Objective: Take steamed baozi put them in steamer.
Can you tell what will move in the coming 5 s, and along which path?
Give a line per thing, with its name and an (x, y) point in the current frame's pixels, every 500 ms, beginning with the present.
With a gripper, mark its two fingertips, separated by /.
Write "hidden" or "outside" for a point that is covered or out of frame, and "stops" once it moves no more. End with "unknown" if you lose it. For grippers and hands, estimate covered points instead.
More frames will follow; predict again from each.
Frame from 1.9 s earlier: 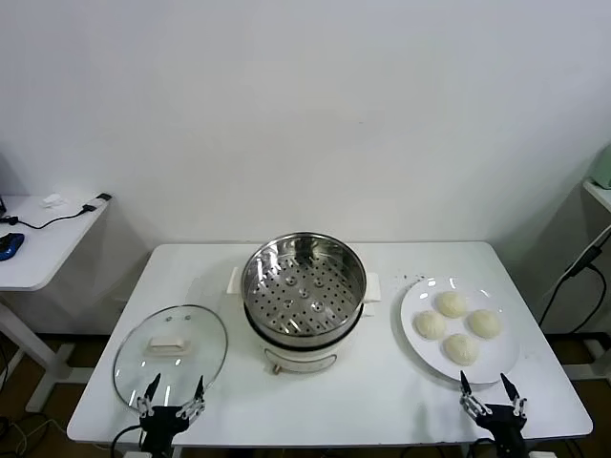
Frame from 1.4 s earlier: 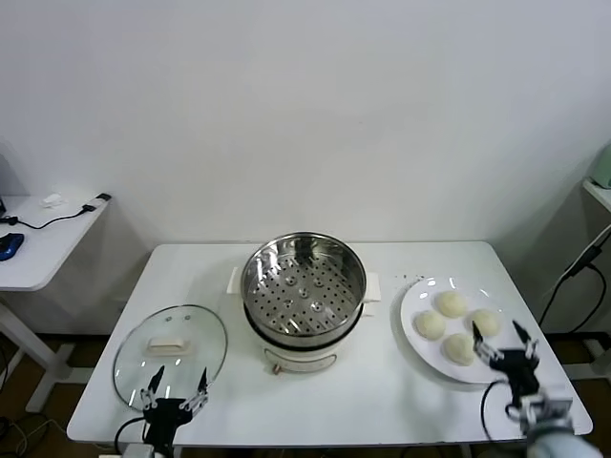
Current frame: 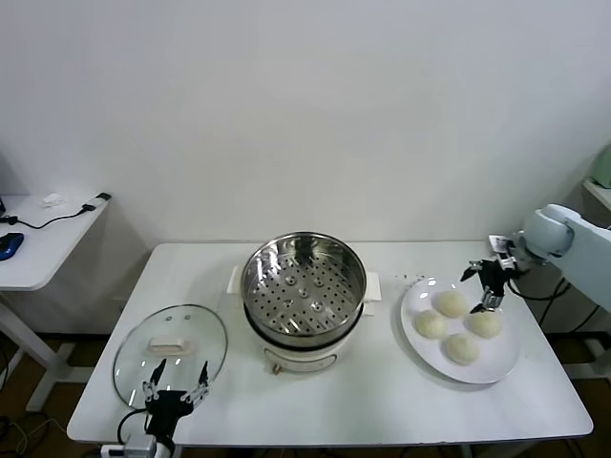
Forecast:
white baozi: (451, 303) (451, 303) (450, 303) (447, 301) (433, 263) (348, 244) (308, 260) (304, 264) stops
robot's right gripper: (463, 286)/(471, 317) (453, 288)/(460, 317) (450, 289)/(455, 318) (450, 292)/(453, 312) (418, 238)/(427, 259) (313, 238)/(336, 254) (293, 264)/(318, 269) (295, 265)/(318, 268) (291, 263)/(325, 268) (344, 211)/(373, 234) (438, 258)/(454, 291)

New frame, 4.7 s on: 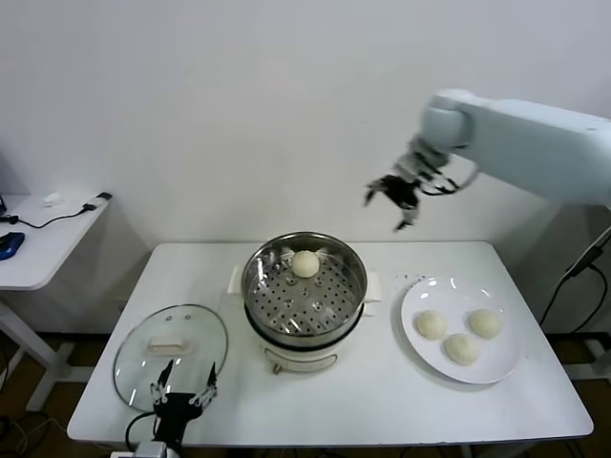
white baozi: (430, 324) (430, 324) (430, 324) (429, 323) (429, 323) (434, 302) (375, 232) (305, 259) (279, 281) (272, 289) (270, 289)
robot's right gripper: (394, 217)/(419, 246) (449, 282)/(461, 316) (444, 303)/(450, 336) (434, 309)/(438, 341) (430, 311)/(434, 336) (432, 282)/(436, 307) (361, 225)/(362, 253) (300, 257)/(303, 286) (279, 274)/(280, 300) (274, 273)/(276, 306) (325, 228)/(333, 262)

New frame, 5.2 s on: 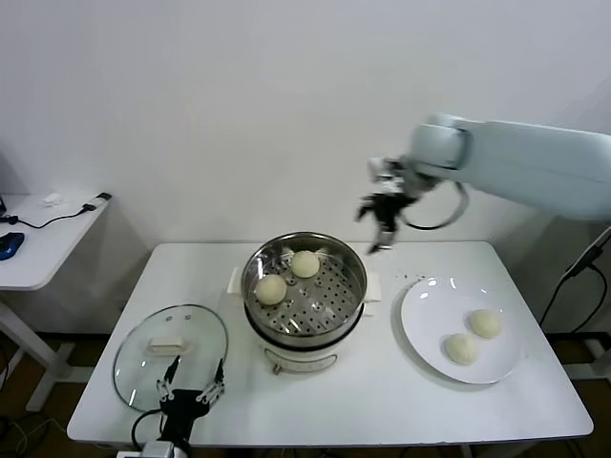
white baozi: (461, 348) (461, 348) (461, 348) (461, 348) (461, 345) (456, 328) (390, 245) (341, 282) (312, 311) (303, 319) (301, 318)
robot's right gripper: (382, 230)/(392, 264) (459, 296)/(471, 332) (469, 323)/(478, 359) (463, 333)/(470, 368) (458, 334)/(464, 364) (450, 311)/(458, 339) (370, 237)/(391, 262) (313, 284)/(345, 294) (296, 317)/(327, 320) (287, 320)/(319, 323) (296, 296)/(335, 307)

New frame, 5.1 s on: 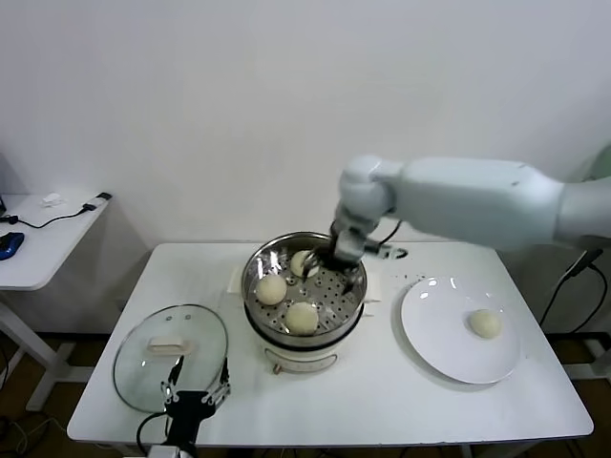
white baozi: (484, 323) (484, 323) (484, 323) (484, 323) (483, 322) (476, 303) (423, 255) (353, 256) (335, 280) (331, 288) (330, 289)
robot's left gripper: (182, 354)/(224, 355) (182, 352)/(225, 354) (178, 358)/(221, 359) (174, 361)/(217, 361) (175, 361)/(218, 361) (176, 359)/(219, 360) (182, 351)/(225, 353) (179, 345)/(222, 346) stops
robot's right gripper: (314, 276)/(351, 292) (432, 244)/(455, 277) (487, 291)/(501, 325) (488, 306)/(497, 338) (484, 311)/(491, 340) (483, 306)/(488, 328) (420, 238)/(423, 261) (342, 248)/(346, 273) (337, 274)/(340, 298) (332, 277)/(336, 304) (328, 258)/(331, 292)

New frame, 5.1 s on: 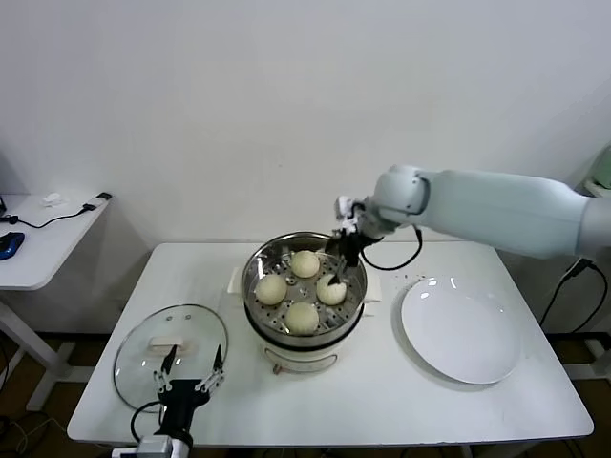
glass lid with white handle: (170, 358) (170, 358) (170, 358) (170, 358) (170, 358) (170, 358) (170, 358) (170, 358) (170, 356) (162, 337) (152, 296)
robot's left gripper: (174, 343)/(218, 343) (165, 336)/(209, 334) (154, 330)/(198, 328) (143, 334)/(188, 335) (130, 337)/(163, 350) (146, 339)/(162, 357) (156, 325)/(167, 344) (156, 324)/(163, 339) (159, 330)/(161, 333) (148, 315)/(150, 317) (125, 262)/(127, 264)
robot's right gripper: (327, 252)/(329, 286) (357, 169)/(337, 198) (447, 189)/(413, 203) (492, 297)/(456, 300) (488, 336)/(450, 336) (490, 348)/(451, 346) (489, 352)/(450, 351) (488, 353)/(449, 352) (488, 354)/(449, 353) (489, 354)/(450, 352) (494, 351)/(454, 350)

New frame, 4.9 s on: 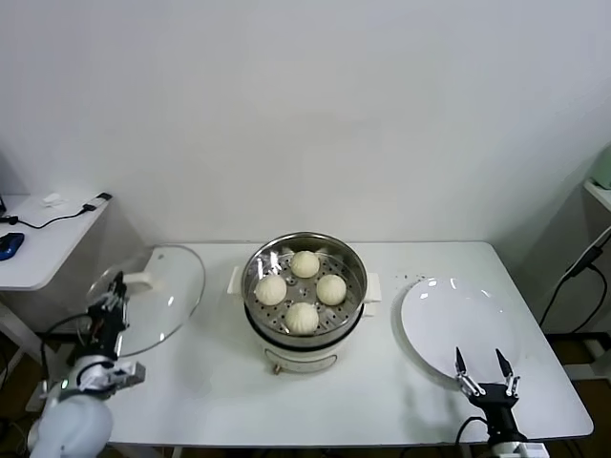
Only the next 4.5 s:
glass lid with white handle: (141, 301) (196, 277) (254, 280) (301, 284) stops
robot's left gripper: (123, 274)/(125, 276) (174, 243)/(176, 245) (243, 247)/(244, 250) (287, 246)/(288, 249) (298, 251)/(298, 253) (294, 253)/(295, 255) (297, 249)/(300, 263) (292, 241)/(305, 269) (223, 236)/(266, 255) (154, 288)/(199, 292)
robot's right gripper: (493, 351)/(453, 349) (496, 353)/(455, 351) (498, 357)/(457, 354) (505, 361)/(463, 357) (509, 364)/(466, 360) (507, 365)/(465, 361) (505, 364)/(463, 361) (499, 362)/(458, 359) (498, 356)/(457, 353) (491, 357)/(450, 354)

